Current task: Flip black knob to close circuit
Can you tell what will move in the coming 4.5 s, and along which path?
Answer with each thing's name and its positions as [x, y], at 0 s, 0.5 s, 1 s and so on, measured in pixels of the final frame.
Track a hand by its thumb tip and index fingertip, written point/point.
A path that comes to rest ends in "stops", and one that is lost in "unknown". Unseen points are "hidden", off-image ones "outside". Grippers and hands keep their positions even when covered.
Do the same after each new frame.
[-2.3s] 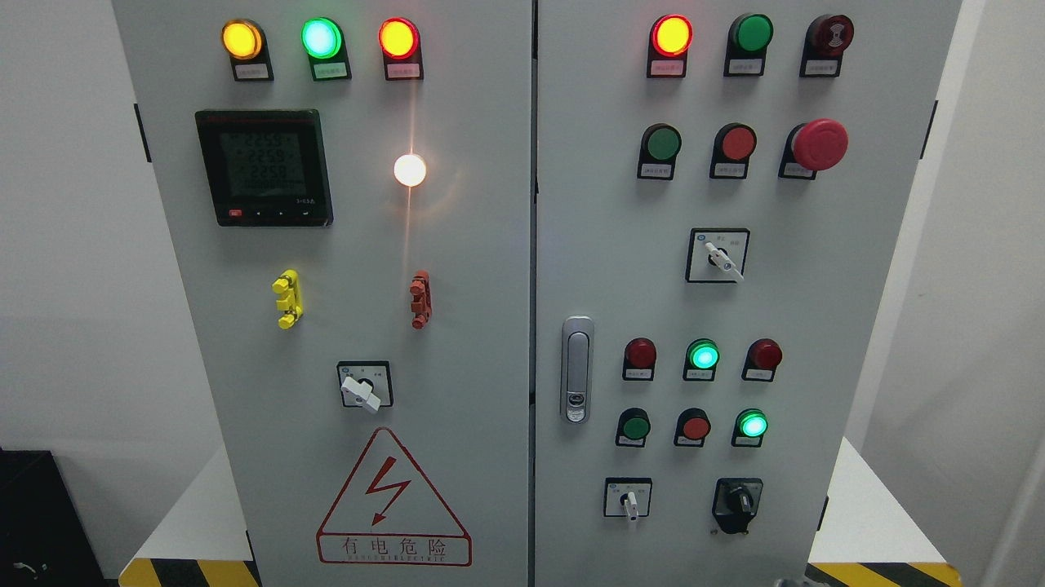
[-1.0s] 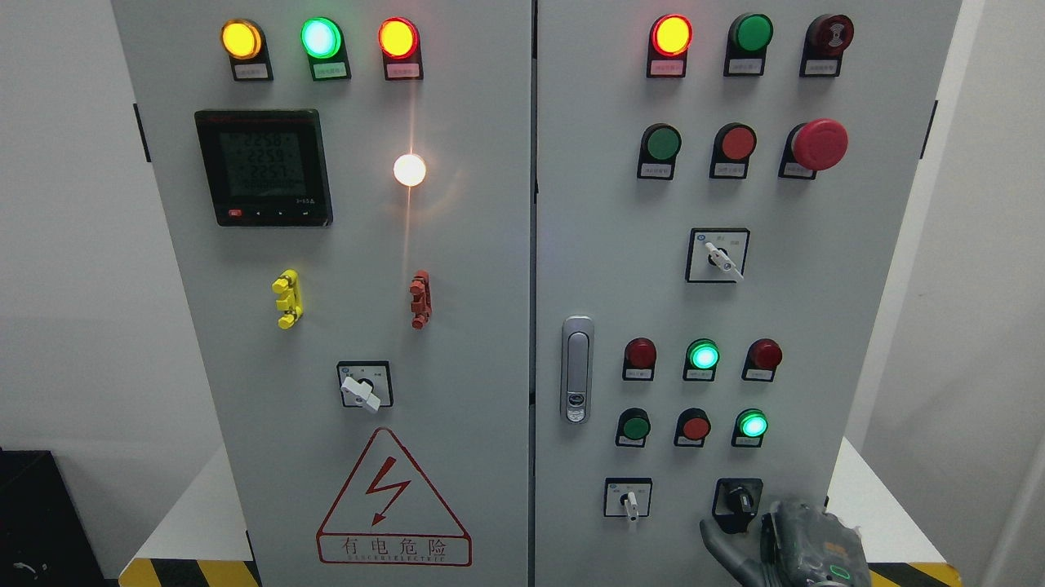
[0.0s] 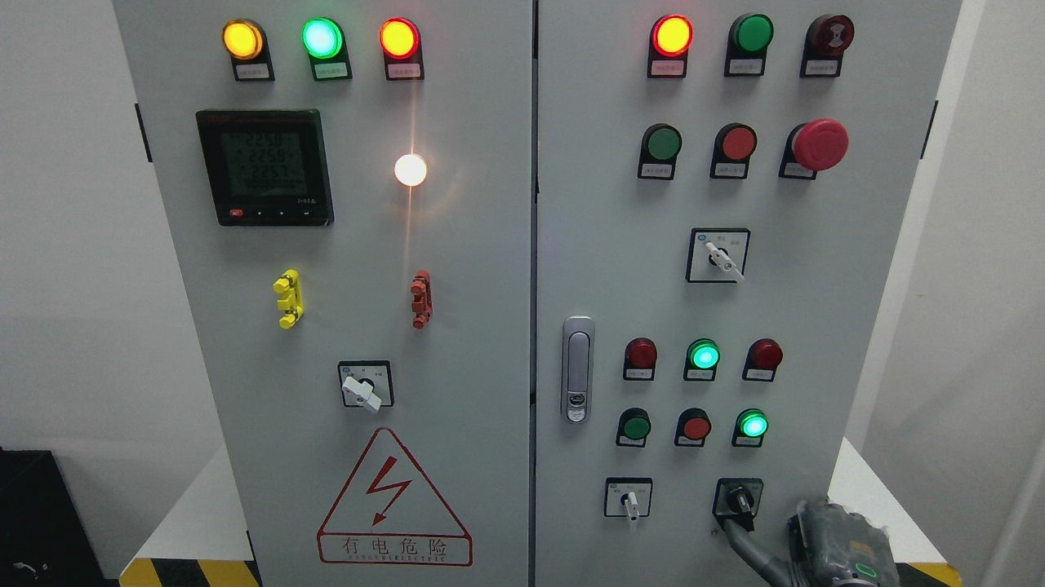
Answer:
five-fingered robot hand: [728, 523]/[795, 522] [731, 523]/[797, 519] [734, 522]/[800, 517] [734, 524]/[799, 519] [724, 539]/[787, 538] [718, 556]/[782, 554] outside outside outside outside

